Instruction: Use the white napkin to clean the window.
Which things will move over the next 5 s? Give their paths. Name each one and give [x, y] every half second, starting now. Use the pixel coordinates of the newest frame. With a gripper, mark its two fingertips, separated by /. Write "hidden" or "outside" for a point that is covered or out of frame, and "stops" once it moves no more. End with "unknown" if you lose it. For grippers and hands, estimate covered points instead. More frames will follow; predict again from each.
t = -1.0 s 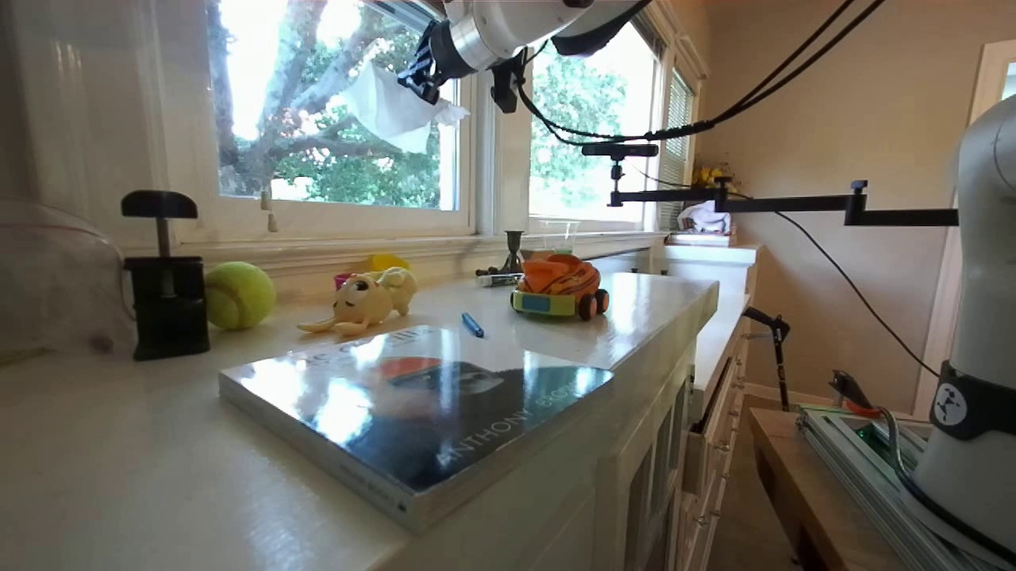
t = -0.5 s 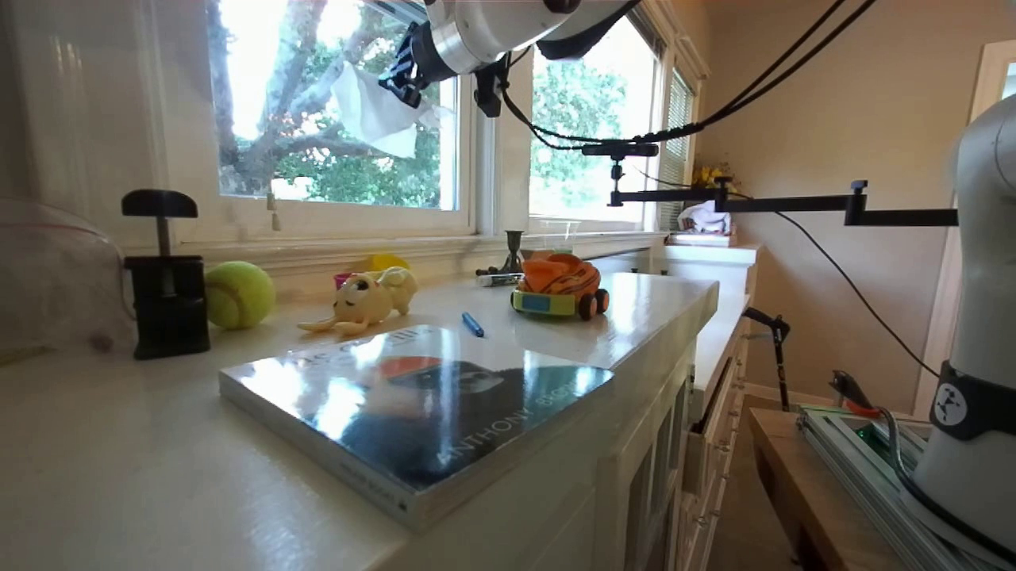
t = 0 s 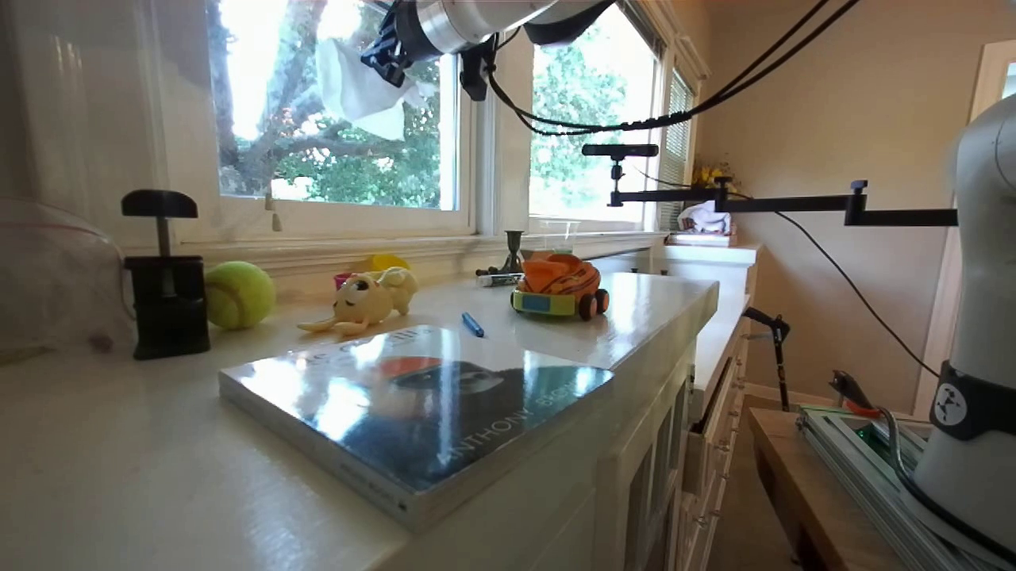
white napkin: [364, 86] [352, 54] [338, 46] [323, 40] [320, 40] [318, 40] [333, 67] [339, 90] [330, 90] [328, 102] [326, 129]
gripper: [360, 60]/[360, 60] [345, 24]/[345, 25] [345, 28]/[344, 29] [316, 14]/[315, 14] [316, 16]/[316, 17] [312, 11]/[312, 12] [329, 39]/[328, 39] [352, 63]/[352, 63] [338, 56]/[337, 56] [338, 61]/[337, 61] [325, 90]/[324, 90]

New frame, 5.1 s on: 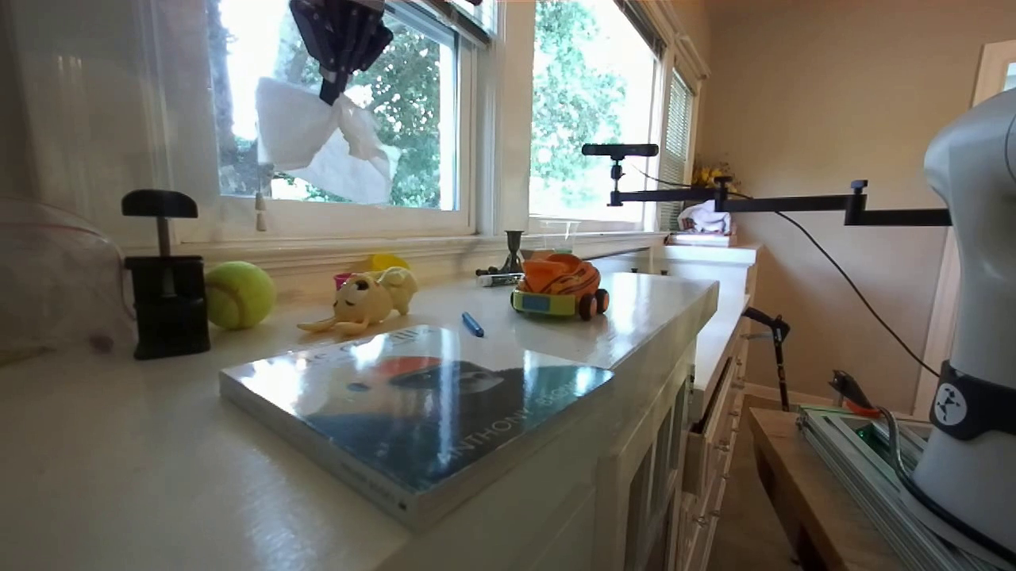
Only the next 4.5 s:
white napkin: [325, 140] [337, 146] [358, 157] [386, 184] [416, 212] [441, 228] [456, 270] [460, 293] stops
gripper: [328, 102]/[327, 102] [341, 109]/[340, 109] [358, 109]/[357, 109] [398, 165]/[397, 165] [416, 175]/[415, 175] [440, 170]/[433, 169] [456, 168]/[422, 164] [419, 137]/[359, 113] [418, 140]/[358, 116] [436, 154]/[369, 121]

